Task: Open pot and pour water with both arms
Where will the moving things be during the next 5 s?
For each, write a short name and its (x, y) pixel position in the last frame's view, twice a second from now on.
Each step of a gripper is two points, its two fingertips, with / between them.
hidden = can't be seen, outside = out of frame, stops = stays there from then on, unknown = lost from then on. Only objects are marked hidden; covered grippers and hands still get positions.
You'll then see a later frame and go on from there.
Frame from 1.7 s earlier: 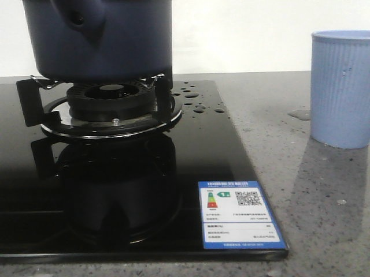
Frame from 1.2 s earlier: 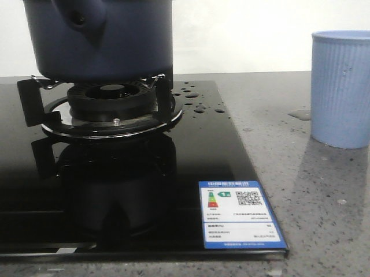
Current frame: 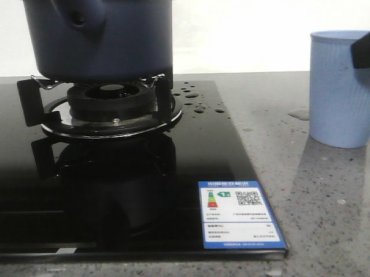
light blue ribbed cup: (343, 88) (333, 84) (323, 80) (324, 75) (313, 47) (294, 8) hidden hidden hidden hidden hidden
right gripper: (352, 56)/(369, 56) (322, 65)/(358, 61) (293, 75)/(346, 67) (290, 70)/(345, 63) outside outside outside outside outside outside outside

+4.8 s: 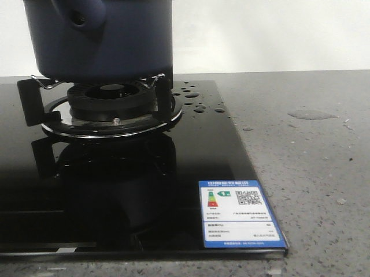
light blue ribbed cup: hidden hidden hidden hidden hidden hidden (348, 59) (337, 77) stops
right gripper: outside outside outside outside outside outside (319, 57)/(368, 52) (310, 50)/(361, 48) outside outside outside

